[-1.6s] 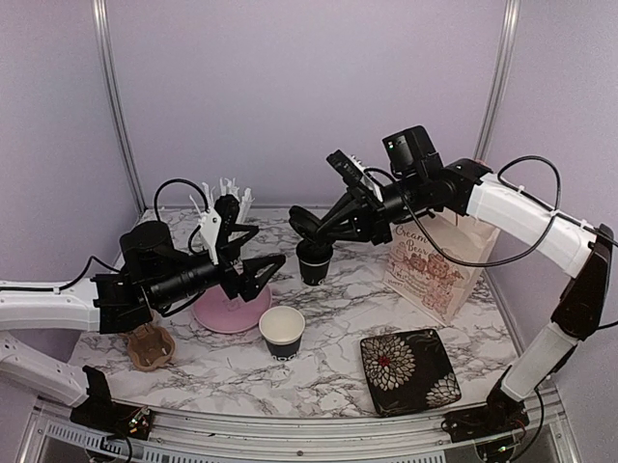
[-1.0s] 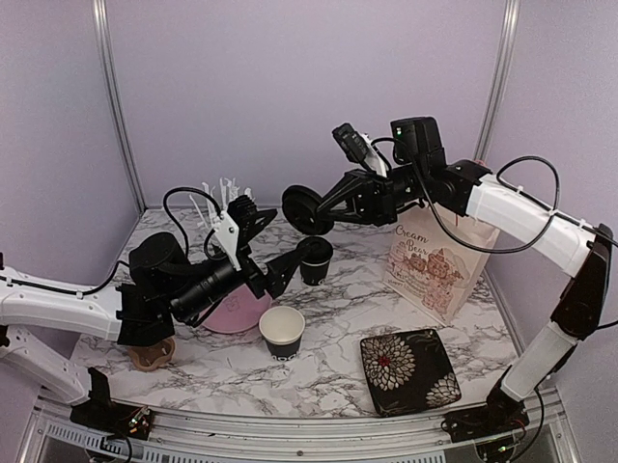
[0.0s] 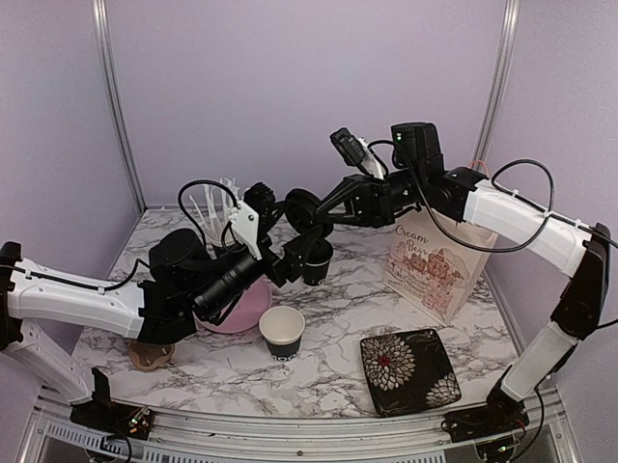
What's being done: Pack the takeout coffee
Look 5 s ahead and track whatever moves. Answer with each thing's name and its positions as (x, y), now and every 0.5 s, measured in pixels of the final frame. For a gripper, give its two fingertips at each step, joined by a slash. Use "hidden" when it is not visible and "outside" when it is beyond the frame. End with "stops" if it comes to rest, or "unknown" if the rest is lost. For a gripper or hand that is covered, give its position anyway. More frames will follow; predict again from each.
black cup lid: (309, 213) (298, 246) (287, 279) (277, 309) (279, 313) (280, 317) stops
robot's left gripper: (289, 205)/(320, 228) (283, 213)/(311, 236) (262, 265)/(285, 292) (266, 293)/(286, 319) (269, 299)/(288, 323) (269, 303)/(288, 326) (274, 305)/(293, 328) (276, 302)/(299, 330) (267, 277)/(297, 306) (238, 292)/(270, 296) (259, 302)/(284, 302)
robot's right gripper: (316, 216)/(314, 215) (346, 200)/(343, 184) (336, 261)/(344, 243) (318, 300)/(324, 276) (319, 302)/(327, 279) (319, 303)/(327, 280) (318, 306)/(327, 284) (317, 305)/(323, 295) (317, 307)/(322, 299) (312, 315)/(315, 313) (309, 315)/(311, 315)

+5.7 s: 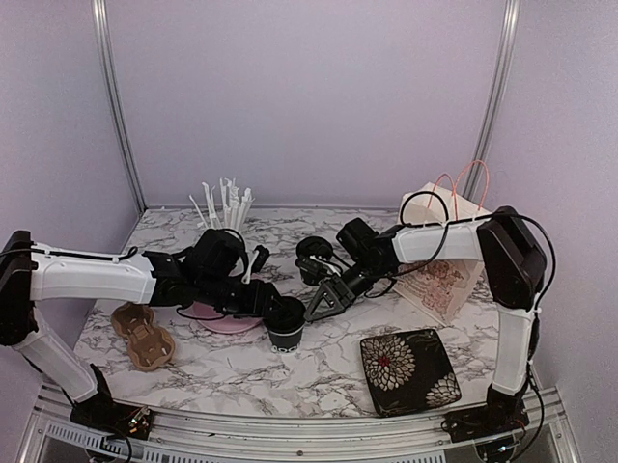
black cup lid: (285, 313) (284, 312) (284, 312) (282, 313) (280, 314) (277, 314) (276, 314) (276, 314) (275, 315) stops
black paper coffee cup: (285, 327) (284, 327) (284, 326) (282, 327) (280, 328) (278, 328) (277, 328) stops
robot's left gripper: (269, 311)/(287, 310) (271, 310)/(288, 310) (269, 312)/(286, 311) (259, 315)/(287, 316) (246, 281)/(273, 281) (259, 293)/(280, 294) (256, 307)/(273, 307) (241, 300)/(267, 300) (255, 298)/(273, 299) (257, 303)/(271, 302) (254, 306)/(267, 304)
robot's right gripper: (305, 319)/(307, 320) (303, 319)/(305, 322) (303, 320)/(304, 322) (300, 304)/(303, 304) (307, 310)/(311, 305) (298, 330)/(302, 328) (296, 321)/(301, 319) (302, 312)/(307, 312) (293, 327)/(298, 326) (289, 328)/(297, 328) (286, 331)/(298, 331)

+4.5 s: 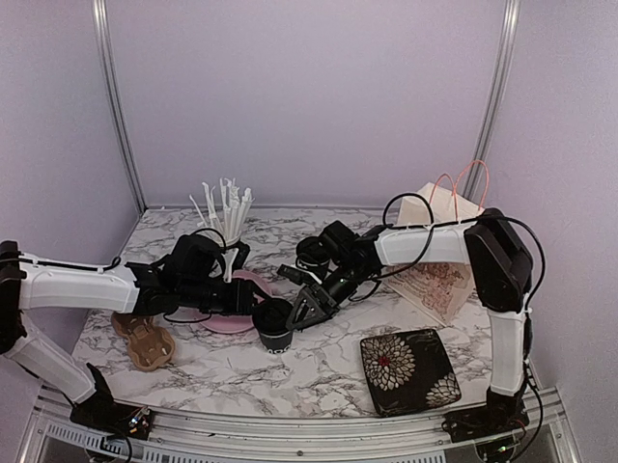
black cup lid: (274, 315) (271, 314) (269, 312) (269, 312) (269, 312) (269, 312) (269, 311) (269, 310) (268, 310) (276, 294) (276, 273)
black paper coffee cup: (275, 329) (272, 327) (270, 325) (270, 325) (270, 325) (270, 325) (270, 325) (270, 324) (270, 323) (277, 308) (277, 287)
robot's left gripper: (256, 303)/(270, 302) (254, 306)/(267, 304) (249, 304)/(262, 301) (240, 278)/(271, 276) (195, 204)/(233, 211) (148, 200)/(193, 207) (148, 194)/(188, 201) (156, 196)/(195, 205) (157, 197)/(196, 206) stops
robot's right gripper: (288, 328)/(297, 328) (286, 330)/(298, 331) (284, 324)/(298, 324) (298, 304)/(305, 290) (312, 239)/(321, 214) (290, 279)/(286, 246) (278, 319)/(270, 286) (273, 322)/(265, 293) (271, 320)/(266, 296) (288, 285)/(289, 263) (279, 259)/(284, 237)

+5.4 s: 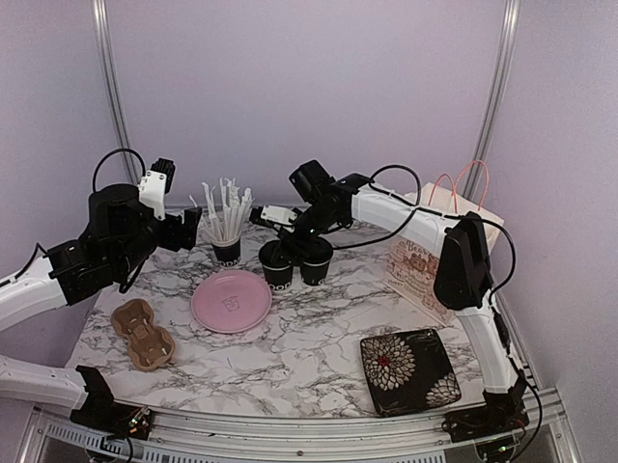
Cream Bear paper bag: (442, 252) (442, 252) (442, 252) (443, 250) (444, 242) (445, 234) (435, 223) (402, 241) (353, 300) (336, 308) (330, 310)
robot's left gripper: (160, 201)/(200, 211) (166, 205)/(206, 217) (167, 208)/(204, 220) (177, 213)/(212, 226) (182, 214)/(216, 227) (182, 215)/(216, 228) (182, 205)/(214, 214) (145, 264)/(174, 266) (118, 299)/(138, 293) (132, 309)/(133, 309) (158, 288)/(164, 286)
robot's right gripper: (275, 264)/(282, 238) (281, 245)/(289, 213) (374, 180)/(387, 152) (465, 162)/(487, 146) (469, 196)/(482, 189) (468, 207)/(468, 206) (478, 169)/(478, 169) (413, 199)/(413, 199) (357, 250)/(357, 250) (344, 249)/(343, 249) (334, 258)/(334, 258)

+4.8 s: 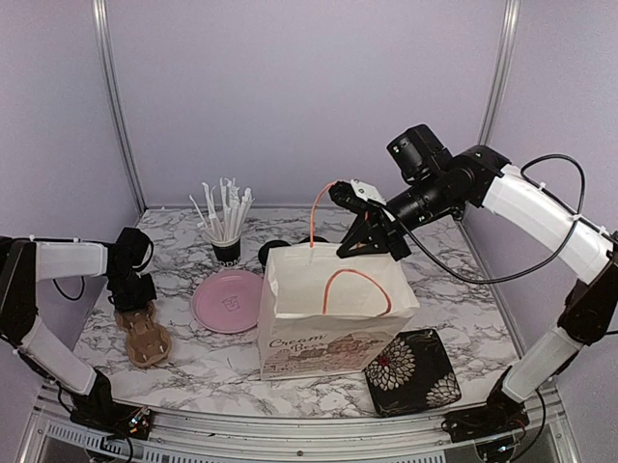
Cream Bear paper bag: (331, 310) (327, 311) (326, 313) (326, 316) (324, 319) (322, 321) (318, 321) (302, 323) stops
brown cardboard cup carrier: (142, 332) (147, 313) (148, 309) (148, 309) (148, 309) (148, 308) (144, 287) (137, 203) (179, 159) (258, 182) (299, 216)
robot's left gripper: (142, 305)/(143, 305) (155, 279)/(167, 275) (140, 289)/(159, 290) (137, 291)/(153, 294) (139, 302)/(153, 304) (143, 305)/(154, 306) (139, 289)/(149, 290) (129, 202)/(138, 201) (167, 151)/(171, 150) (249, 176)/(251, 180) (303, 214)/(307, 220)
robot's right gripper: (338, 254)/(338, 254) (330, 258)/(330, 258) (330, 259)/(330, 259) (329, 262)/(329, 262) (328, 265)/(328, 265) (327, 265)/(327, 265) (318, 263)/(318, 263) (300, 269)/(297, 256) (346, 260)/(325, 216) (394, 236)/(385, 201) (397, 234)/(390, 198)

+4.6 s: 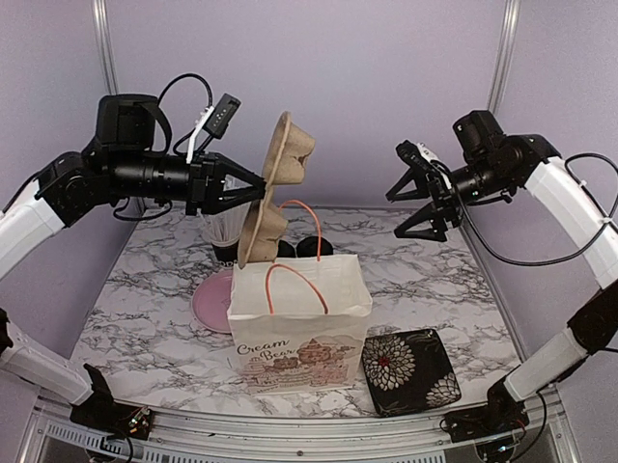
Cream Bear paper bag: (299, 323) (299, 323) (299, 323) (297, 324) (295, 323) (294, 321) (296, 318) (298, 321) (298, 319) (298, 319) (274, 328)
brown cardboard cup carrier: (274, 189) (304, 223) (304, 254) (303, 292) hidden hidden hidden hidden hidden hidden hidden
robot's left gripper: (265, 186)/(268, 190) (307, 219)/(311, 225) (300, 249)/(303, 258) (297, 296)/(300, 306) (297, 314)/(300, 324) (292, 328)/(296, 339) (291, 335)/(296, 349) (293, 295)/(301, 313) (279, 243)/(289, 263) (237, 230)/(254, 251) (253, 229)/(271, 246)
robot's right gripper: (396, 233)/(388, 198) (398, 234)/(391, 197) (398, 235)/(391, 198) (396, 235)/(389, 199) (394, 242)/(387, 207) (393, 245)/(386, 211) (392, 247)/(386, 213) (392, 247)/(385, 213) (387, 244)/(386, 212) (392, 311)/(391, 299) (373, 368)/(370, 360)

